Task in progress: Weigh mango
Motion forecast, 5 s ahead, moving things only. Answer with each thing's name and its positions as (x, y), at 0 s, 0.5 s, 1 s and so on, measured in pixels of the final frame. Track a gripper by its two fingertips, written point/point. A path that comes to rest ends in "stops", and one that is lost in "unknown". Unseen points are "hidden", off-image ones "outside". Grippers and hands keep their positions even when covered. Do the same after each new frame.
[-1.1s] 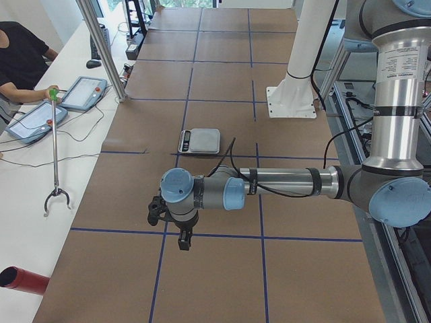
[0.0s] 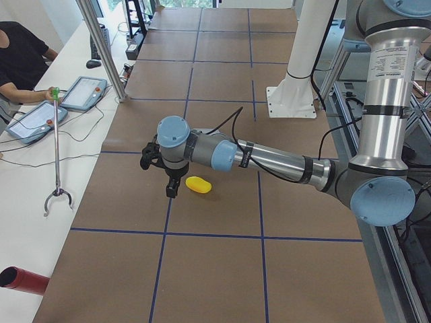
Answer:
yellow mango: (199, 184) (199, 184) (199, 184) (199, 183) (200, 177) (202, 170) (203, 158) (203, 134) (203, 109) (202, 119) (200, 129)
black robot gripper: (170, 197)/(174, 188) (177, 192)/(180, 183) (184, 189)/(187, 180) (191, 191)/(193, 181) (195, 185)/(197, 175) (199, 179)/(201, 169) (202, 167)/(204, 158) (203, 142)/(204, 134) (204, 117)/(205, 110) (203, 127)/(203, 119) (201, 136)/(202, 129)

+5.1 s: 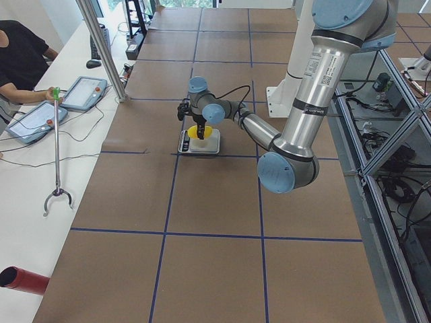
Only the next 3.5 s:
black robot gripper: (201, 139)/(201, 131) (199, 135)/(200, 128) (197, 132)/(198, 124) (183, 137)/(186, 129) (175, 178)/(178, 169) (174, 222)/(177, 211) (179, 233)/(182, 222) (184, 244)/(187, 232)

